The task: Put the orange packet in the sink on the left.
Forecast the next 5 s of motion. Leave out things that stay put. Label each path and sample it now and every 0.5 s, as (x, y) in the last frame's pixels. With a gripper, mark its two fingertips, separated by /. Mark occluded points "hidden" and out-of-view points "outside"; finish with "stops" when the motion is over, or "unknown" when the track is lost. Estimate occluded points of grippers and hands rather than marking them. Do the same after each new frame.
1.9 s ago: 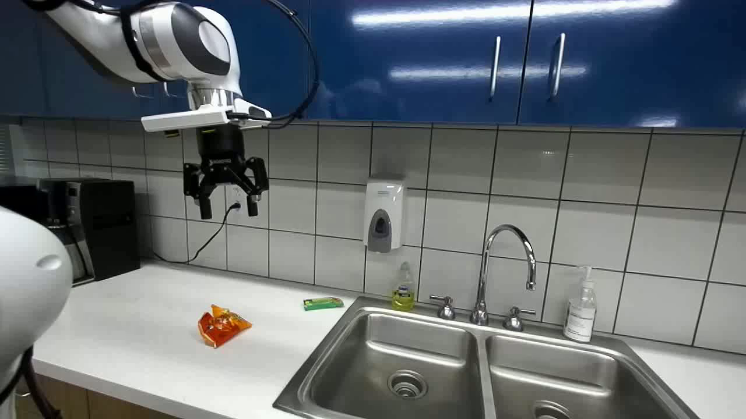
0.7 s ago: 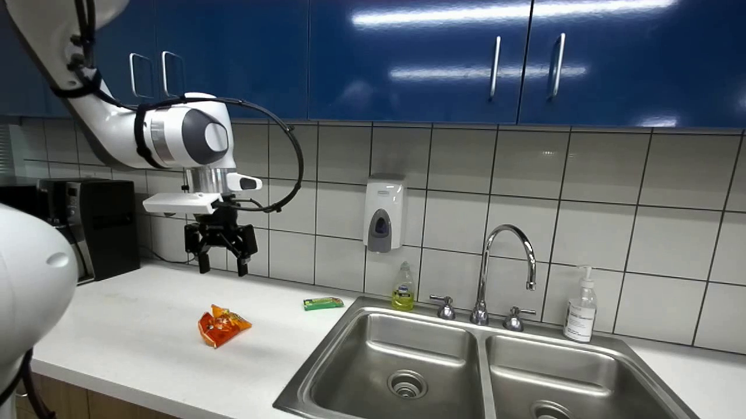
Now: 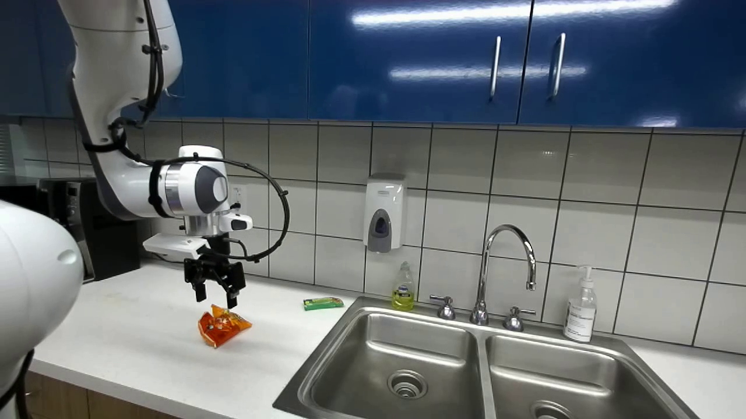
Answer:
orange snack packet: (223, 326) (223, 326) (223, 327) (224, 328) (225, 329) (227, 329) (230, 328) (234, 313) (241, 300) (257, 298) (289, 302)
gripper: (233, 306)/(202, 301) (233, 309)/(207, 303) (236, 313)/(213, 307) (238, 317)/(215, 311) (232, 321)/(222, 318) (228, 321)/(228, 321) (231, 322)/(230, 321) (238, 305)/(238, 305) (241, 293)/(241, 293) (259, 292)/(259, 292) (292, 295)/(291, 295)

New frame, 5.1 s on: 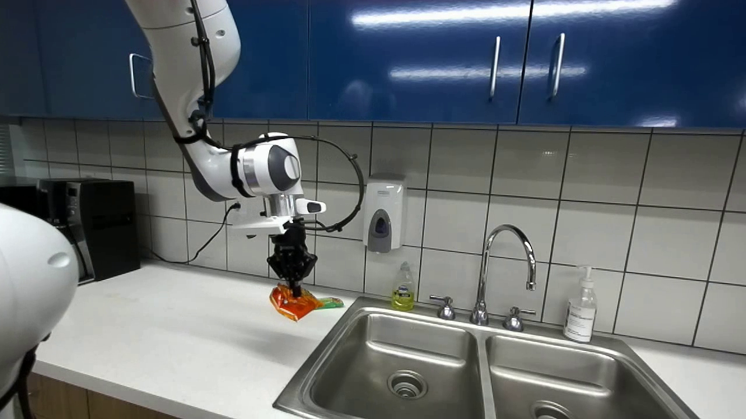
orange snack packet: (294, 303) (330, 322) (365, 342) (396, 363) (404, 390) (406, 406) (405, 409) (404, 402) stops
gripper: (297, 296)/(297, 296) (344, 306)/(343, 306) (376, 324)/(376, 324) (399, 356)/(398, 356) (406, 383)/(406, 383) (407, 402)/(407, 402) (410, 404)/(407, 404) (421, 371)/(400, 369) (419, 324)/(388, 322) (398, 310)/(366, 308) (371, 309)/(338, 306)

